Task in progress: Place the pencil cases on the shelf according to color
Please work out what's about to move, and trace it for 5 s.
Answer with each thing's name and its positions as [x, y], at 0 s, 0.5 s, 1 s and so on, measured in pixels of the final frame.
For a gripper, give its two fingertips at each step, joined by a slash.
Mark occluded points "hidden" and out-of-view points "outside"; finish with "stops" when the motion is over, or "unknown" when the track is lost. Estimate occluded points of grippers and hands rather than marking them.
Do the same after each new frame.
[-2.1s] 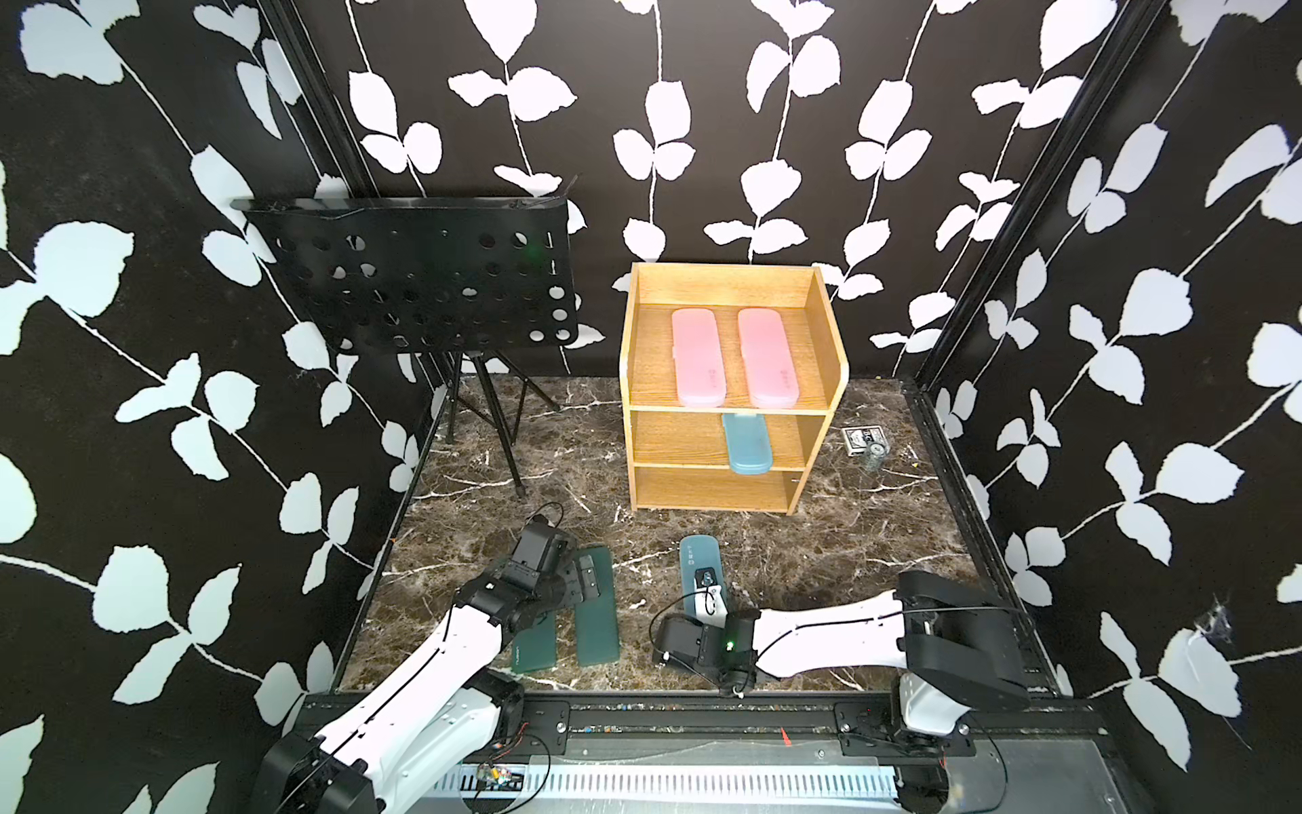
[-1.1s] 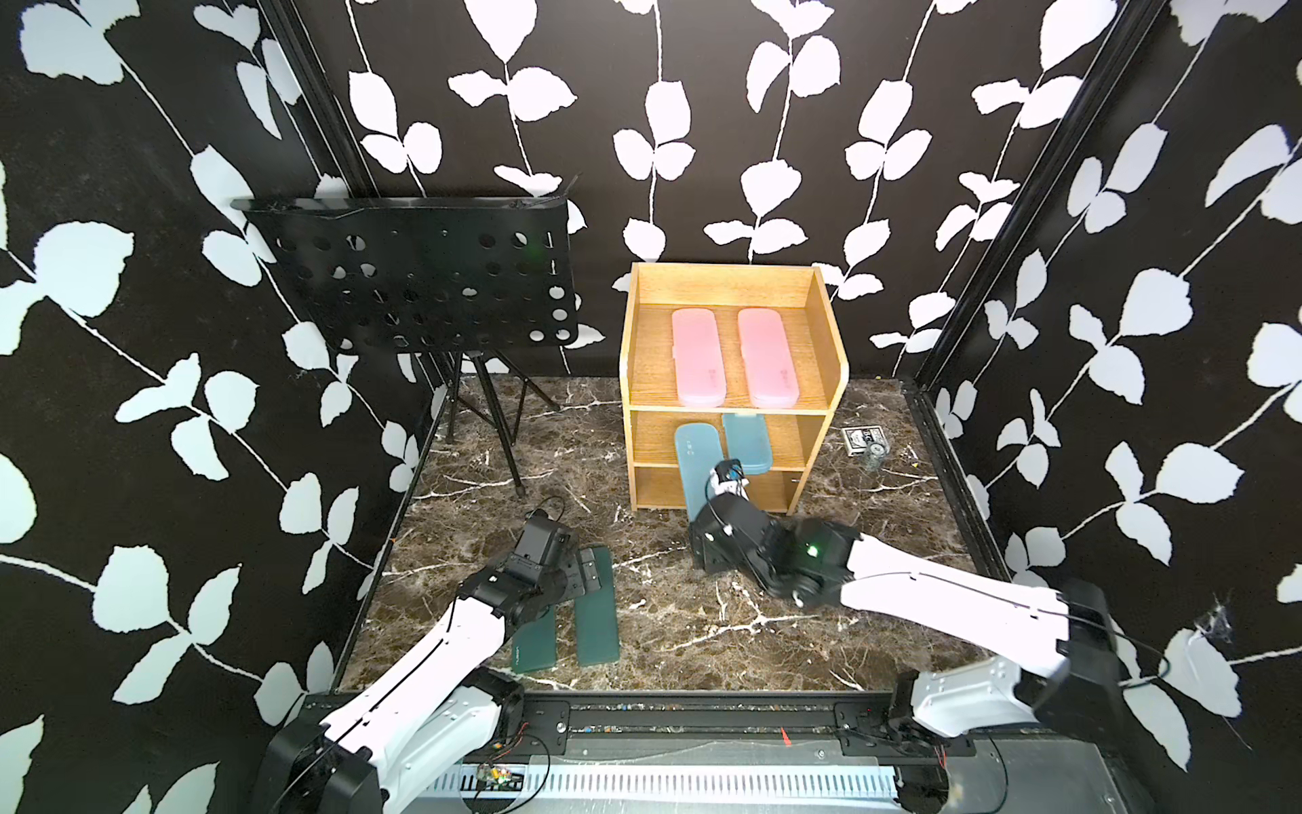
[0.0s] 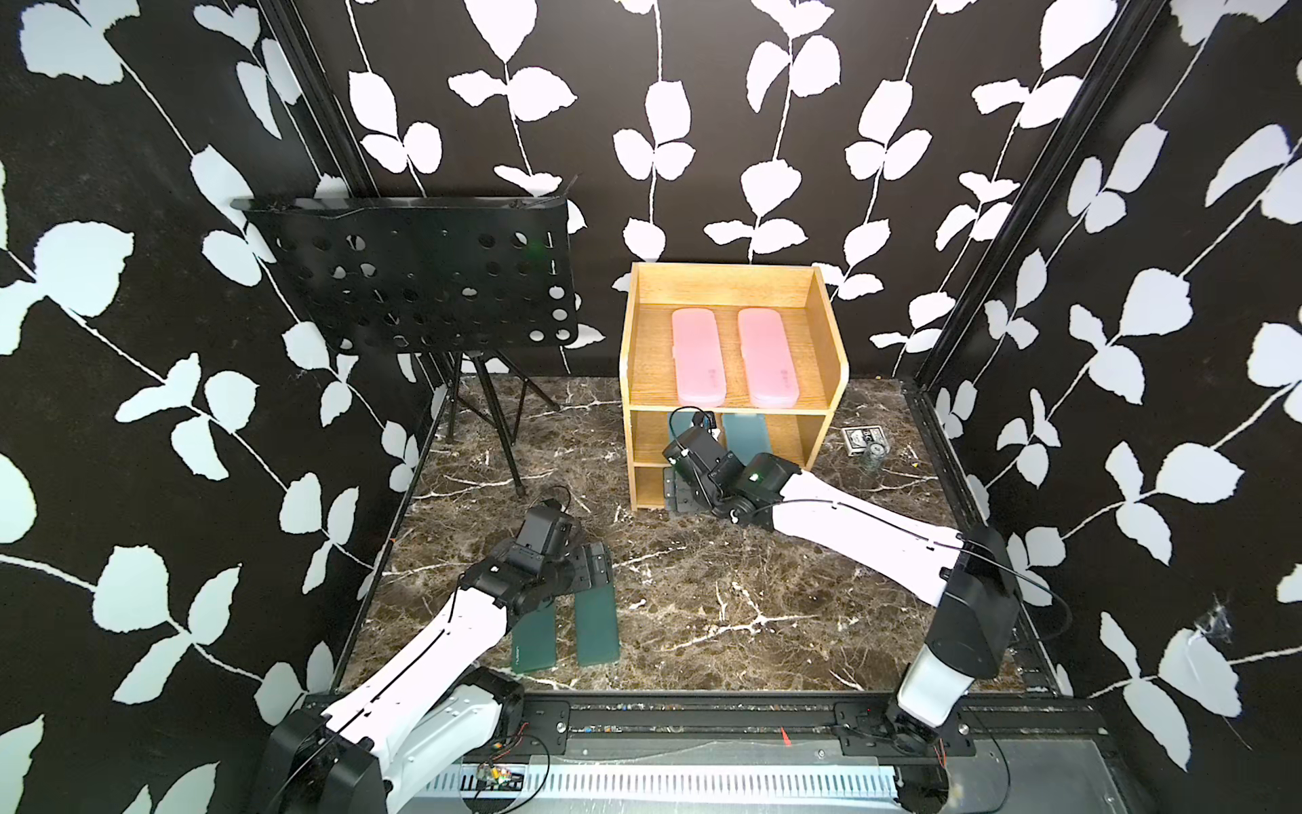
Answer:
dark green pencil case: [594, 604] [594, 604] [594, 604] [594, 604] [599, 604] [610, 603] [673, 600] [673, 600] [673, 600] [677, 601] [701, 603]
robot's left gripper: [563, 574]/[610, 561] [561, 574]/[608, 562] [561, 582]/[607, 568] [560, 595]/[605, 579] [564, 606]/[611, 592] [579, 608]/[625, 599] [651, 596]/[696, 596] [552, 579]/[606, 571] [513, 603]/[565, 583] [524, 603]/[573, 582] [535, 586]/[583, 569]
robot's right gripper: [671, 482]/[716, 481] [688, 480]/[728, 481] [700, 523]/[706, 522] [682, 482]/[689, 482] [684, 517]/[718, 515] [700, 560]/[741, 555] [743, 571]/[788, 567] [710, 591]/[760, 588] [676, 575]/[727, 577] [666, 587]/[717, 584] [697, 587]/[748, 584]

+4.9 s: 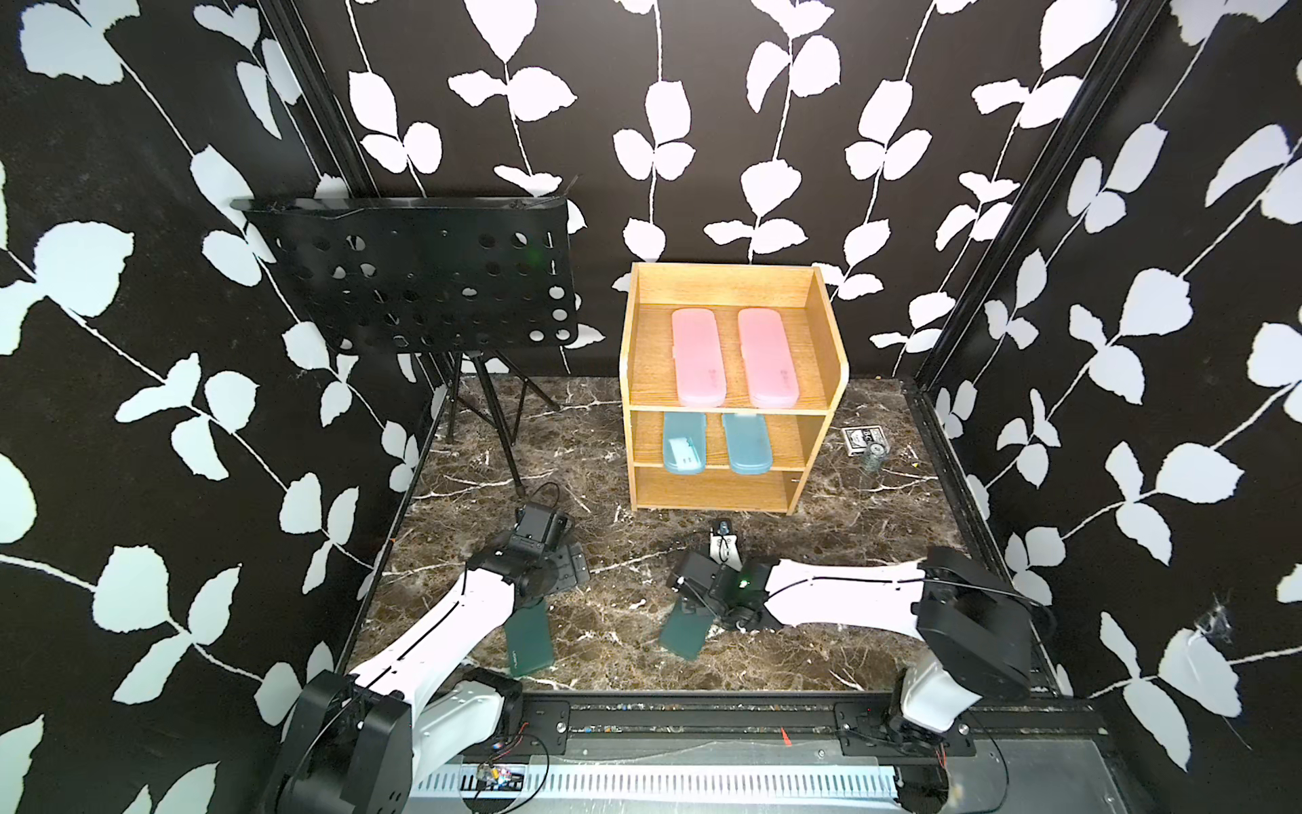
dark green pencil case: [700, 602] [706, 606] [706, 606] [706, 608] [712, 614] [735, 620] [736, 617] [736, 617] [746, 611] [759, 583] [754, 540]
dark green pencil case: [525, 613] [525, 613] [531, 613] [553, 610] [563, 608] [571, 608] stops
robot's left gripper: [534, 587]/[583, 569] [501, 606]/[552, 582] [518, 607]/[566, 583] [543, 599]/[590, 580] [554, 592]/[602, 577] stops
robot's right gripper: [693, 585]/[744, 584] [684, 588]/[734, 581] [687, 596]/[737, 589] [685, 596]/[736, 593] [695, 610]/[746, 612] [710, 606]/[758, 608] [727, 584]/[778, 582] [720, 649]/[774, 642] [722, 657]/[763, 657] [750, 612]/[785, 615] [743, 565]/[775, 566]

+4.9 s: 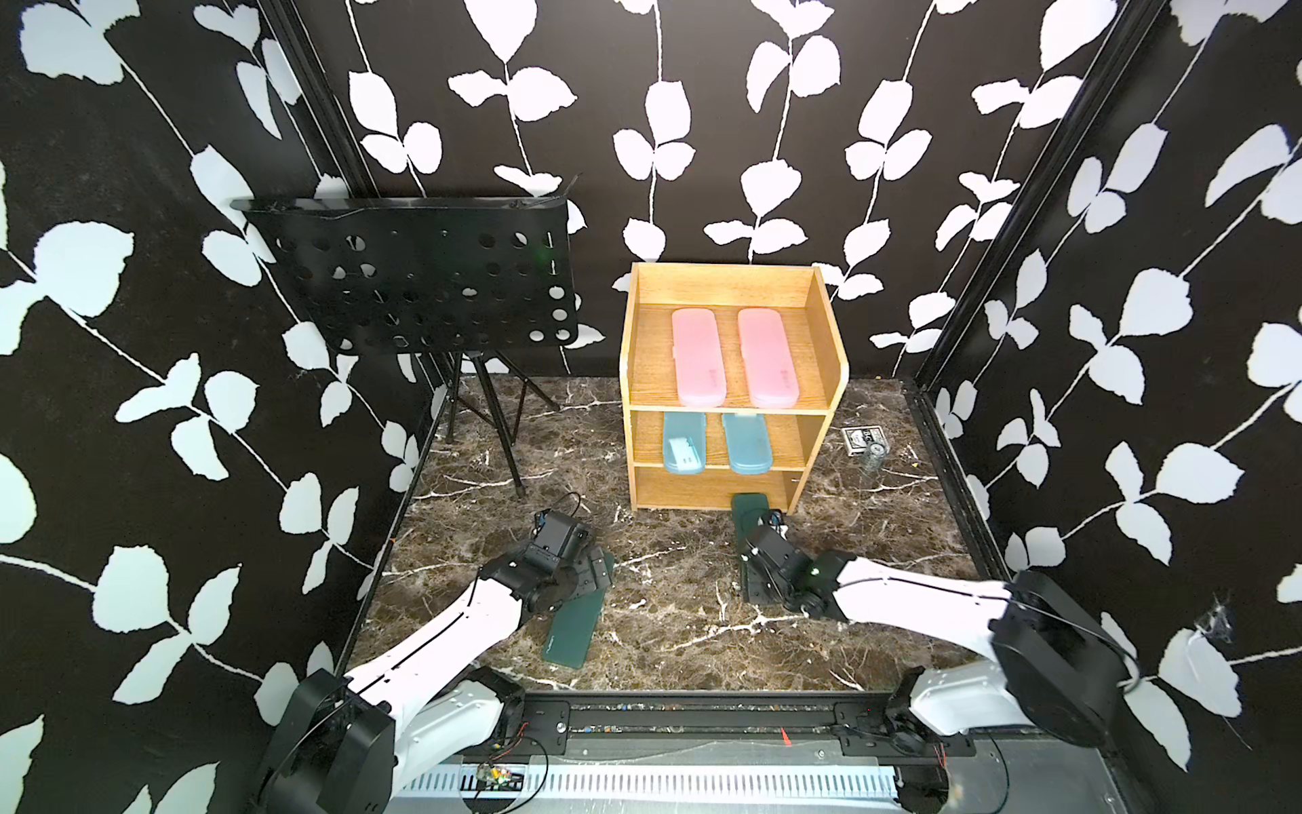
dark green pencil case: [755, 545] [751, 517] [751, 517] [751, 517] [749, 496] stops
dark green pencil case: [580, 606] [580, 606] [580, 606] [580, 606] [580, 606] [580, 606] [651, 604] [658, 601] stops
robot's left gripper: [557, 586]/[604, 568] [555, 594]/[602, 576] [550, 596]/[598, 579] [554, 607]/[601, 590] [556, 610]/[603, 592] [565, 610]/[611, 592] [635, 605]/[683, 596] [594, 572]/[645, 561] [549, 581]/[601, 566] [540, 578]/[590, 561] [534, 577]/[585, 559]
robot's right gripper: [744, 576]/[777, 576] [728, 542]/[772, 543] [753, 561]/[775, 562] [756, 571]/[772, 572] [755, 538]/[772, 539] [748, 535]/[788, 539] [742, 590]/[787, 588] [704, 609]/[753, 601] [674, 607]/[725, 603] [651, 618]/[704, 609] [644, 644]/[696, 631]

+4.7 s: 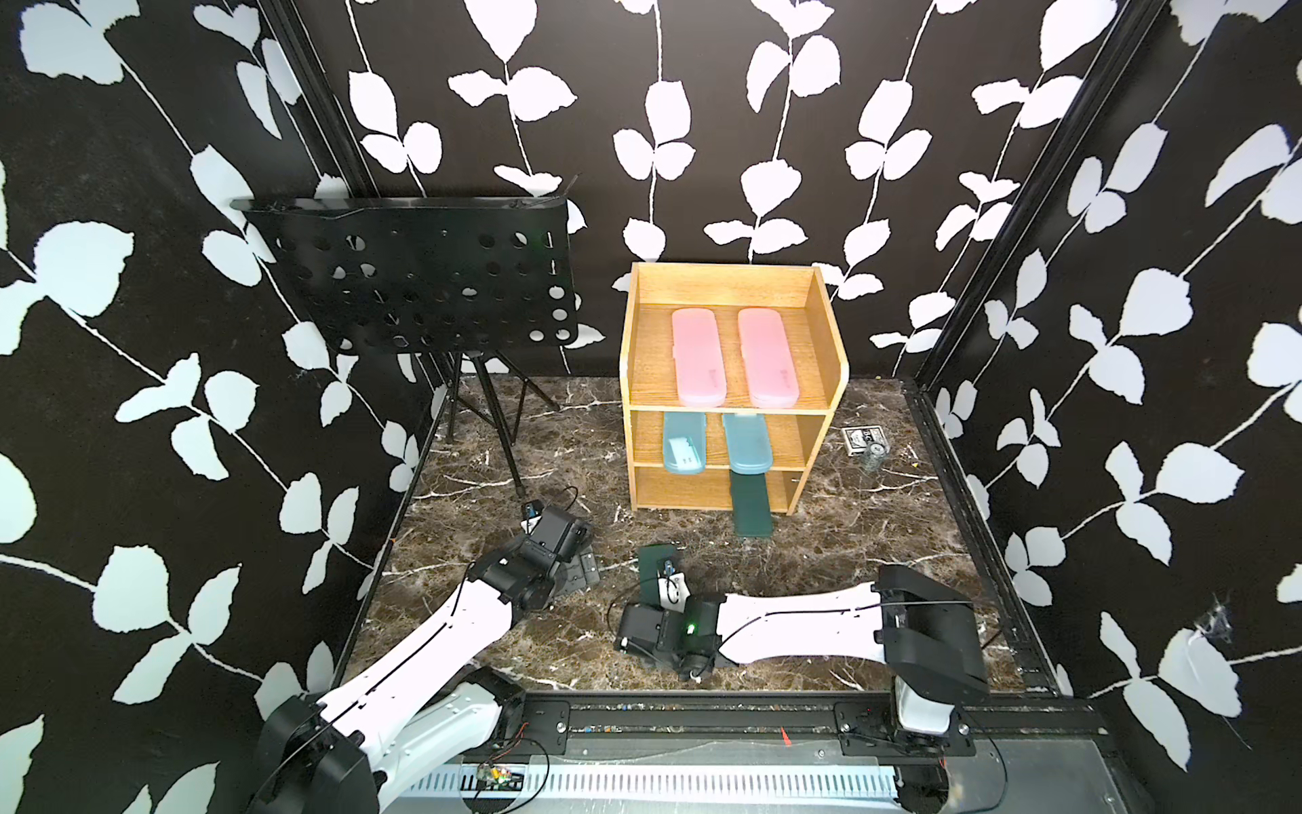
dark green pencil case: [661, 600] [661, 600] [667, 598] [688, 580] [681, 529] [671, 507] [671, 507] [668, 493] [665, 482] stops
robot's left gripper: [536, 578]/[587, 560] [533, 577]/[584, 559] [526, 592]/[577, 574] [520, 594]/[571, 575] [537, 596]/[585, 577] [536, 604]/[585, 586] [535, 603]/[584, 585] [534, 601]/[582, 583] [530, 603]/[580, 585] [522, 574]/[574, 562] [497, 533]/[554, 527]
robot's right gripper: [651, 635]/[704, 623] [638, 651]/[690, 636] [656, 640]/[691, 632] [679, 625]/[714, 616] [668, 562]/[701, 558] [654, 544]/[701, 539] [671, 588]/[693, 584] [662, 549]/[683, 547] [646, 537]/[676, 534] [681, 532]/[729, 520] [762, 522]/[818, 516]

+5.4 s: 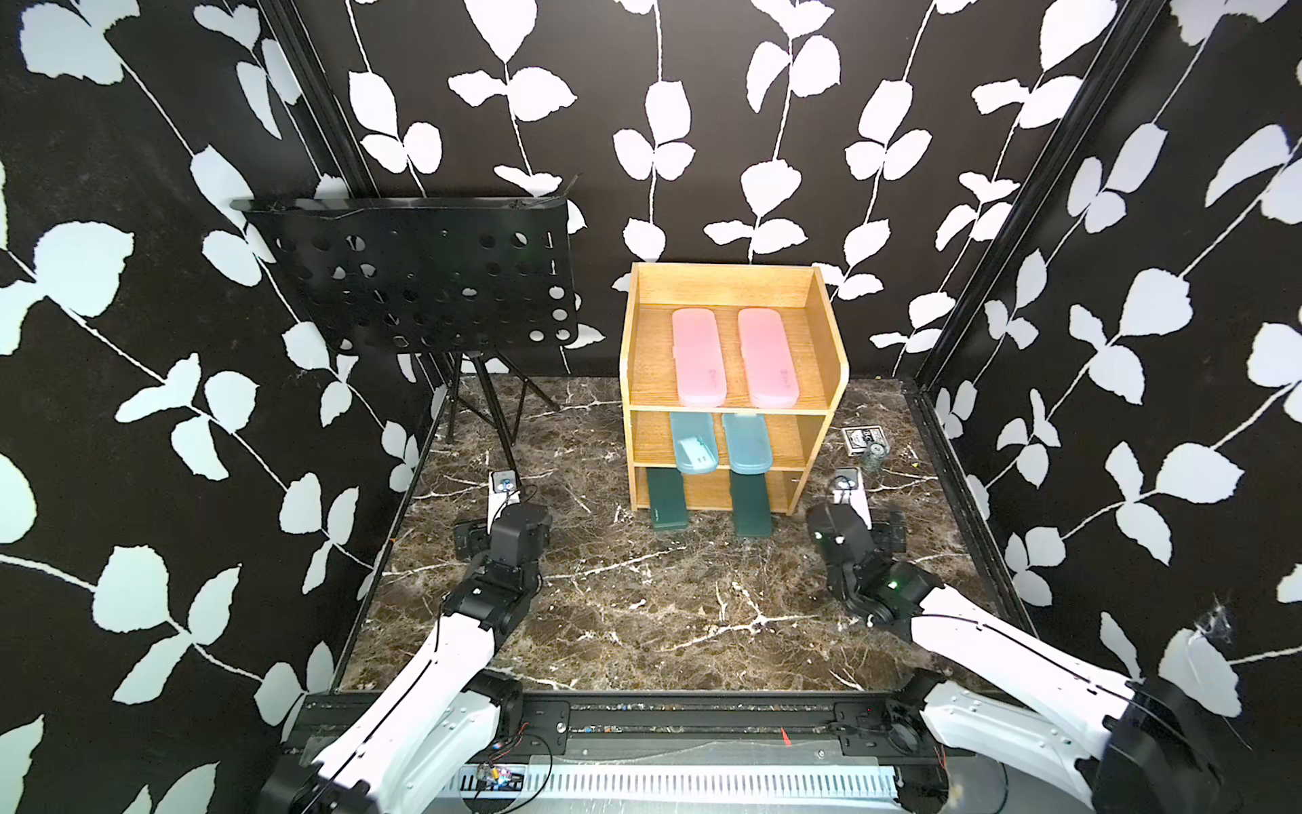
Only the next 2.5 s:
robot's left gripper: [468, 515]/[524, 506] [479, 506]/[529, 501] [488, 475]/[537, 471] stops
robot's right gripper: [828, 502]/[885, 503] [849, 493]/[901, 496] [852, 482]/[901, 488] stops

